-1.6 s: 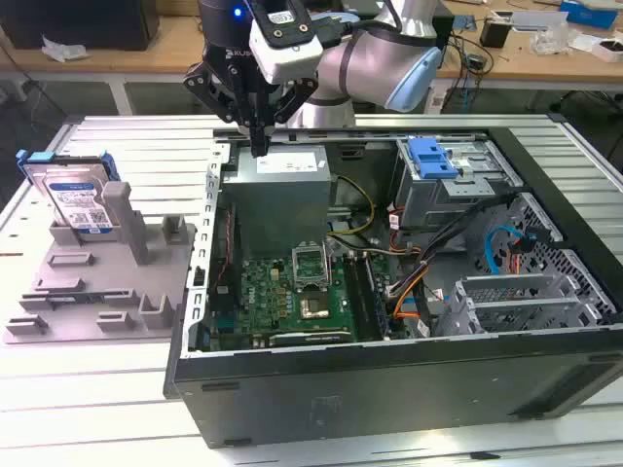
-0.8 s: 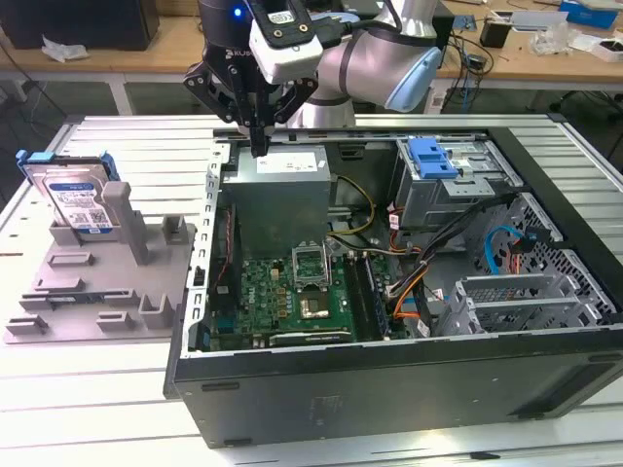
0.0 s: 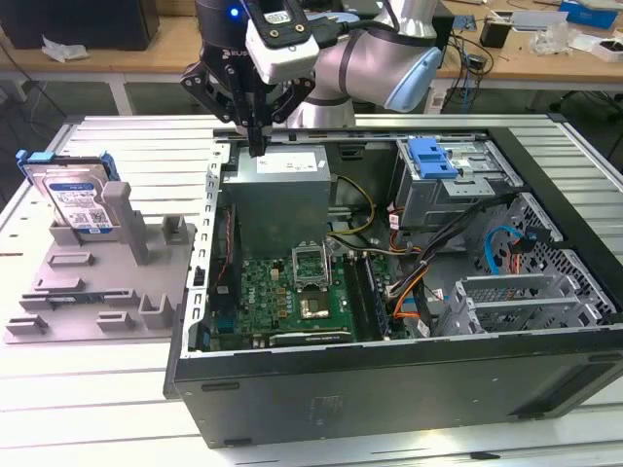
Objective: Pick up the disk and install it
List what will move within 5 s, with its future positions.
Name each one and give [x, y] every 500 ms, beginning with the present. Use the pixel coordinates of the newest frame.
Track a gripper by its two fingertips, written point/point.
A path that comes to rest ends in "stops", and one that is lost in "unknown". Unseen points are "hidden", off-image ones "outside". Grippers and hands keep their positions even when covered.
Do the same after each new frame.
black two-finger gripper: [254, 156]/[261, 155] [234, 152]/[241, 152] [215, 149]/[222, 148] [197, 146]/[203, 145] [177, 144]/[184, 143] [157, 141]/[164, 140] [136, 138]/[143, 137] [120, 136]/[127, 134] [105, 133]/[112, 131] [90, 129]/[97, 127] [76, 126]/[82, 124]

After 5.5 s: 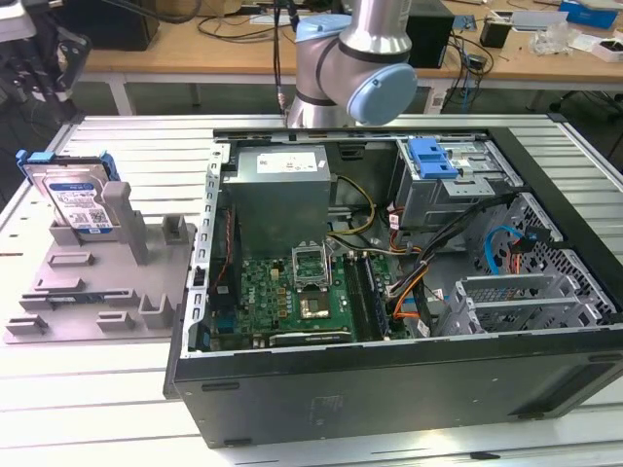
black two-finger gripper: [62, 124]/[69, 122] [57, 122]/[63, 120] [51, 121]/[58, 119] [45, 119]/[52, 117] [44, 119]/[51, 117] [44, 119]/[50, 117] [43, 120]/[50, 118] [42, 120]/[49, 118] [39, 120]/[46, 119] [38, 121]/[45, 119] [32, 122]/[50, 118]

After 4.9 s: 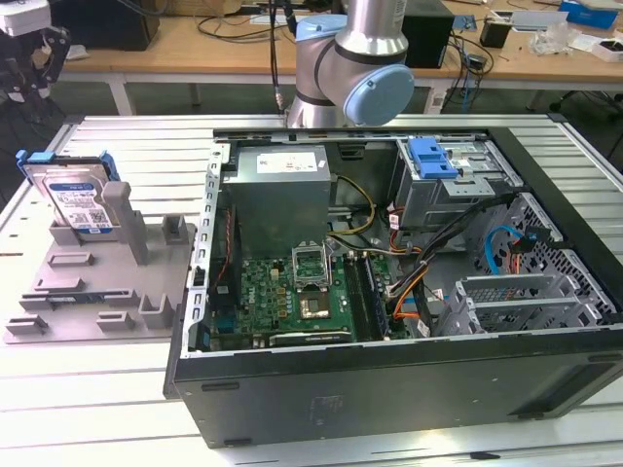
black two-finger gripper: [36, 122]/[47, 119] [20, 124]/[61, 117] [18, 126]/[62, 115] [17, 128]/[62, 114] [17, 131]/[61, 113] [17, 132]/[59, 112] [18, 134]/[58, 111] [19, 135]/[56, 111] [20, 136]/[55, 110] stops

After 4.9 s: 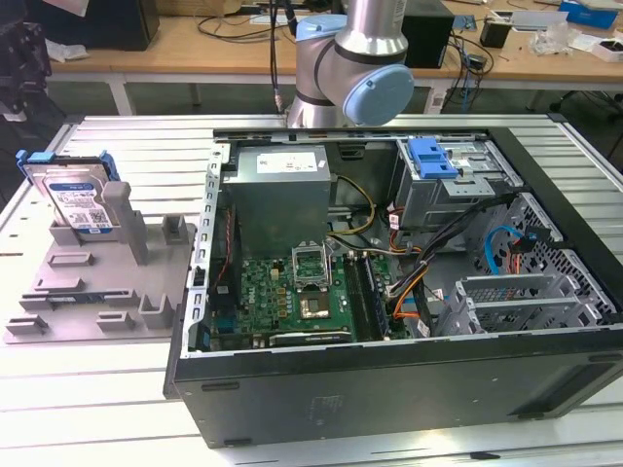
black two-finger gripper: [24, 138]/[51, 109] [25, 139]/[50, 109] [25, 139]/[49, 109] [25, 141]/[48, 111] [24, 144]/[47, 114] [23, 147]/[47, 116] [22, 149]/[46, 119] [21, 151]/[46, 121] [21, 152]/[46, 122] [25, 155]/[49, 125] [28, 158]/[51, 128]

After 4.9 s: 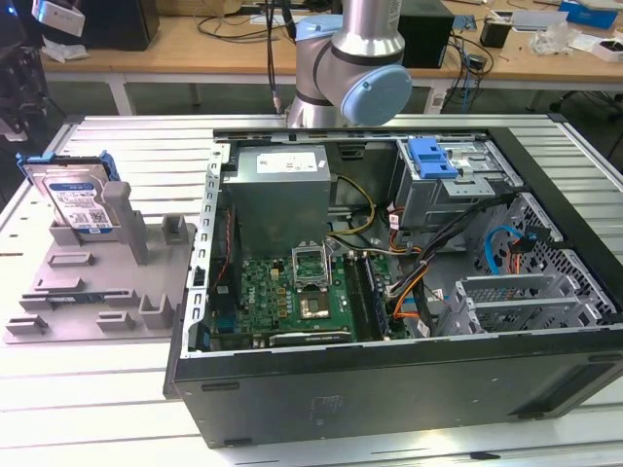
black two-finger gripper: [27, 158]/[51, 127] [32, 159]/[55, 130] [35, 161]/[58, 132] [35, 162]/[58, 132] [36, 162]/[58, 133] [36, 163]/[58, 134] [35, 165]/[58, 136] [35, 165]/[57, 136] stops

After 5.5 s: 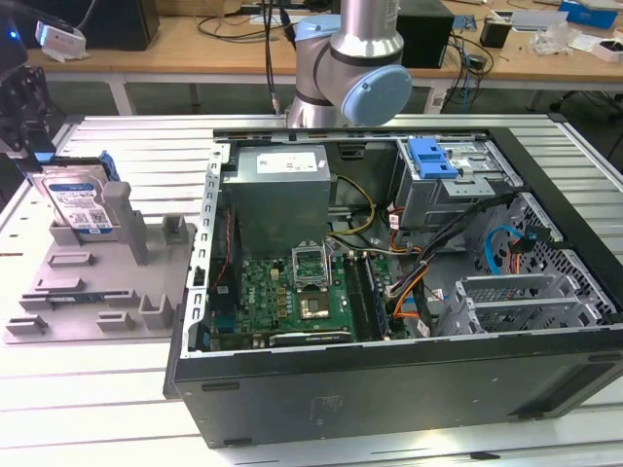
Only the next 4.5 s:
black two-finger gripper: [31, 172]/[54, 142] [32, 173]/[54, 143] [32, 174]/[55, 144] [33, 175]/[55, 145] [35, 176]/[57, 146] [36, 177]/[58, 147] [38, 178]/[60, 148] [39, 179]/[60, 149] [41, 178]/[60, 152] [42, 177]/[59, 154]

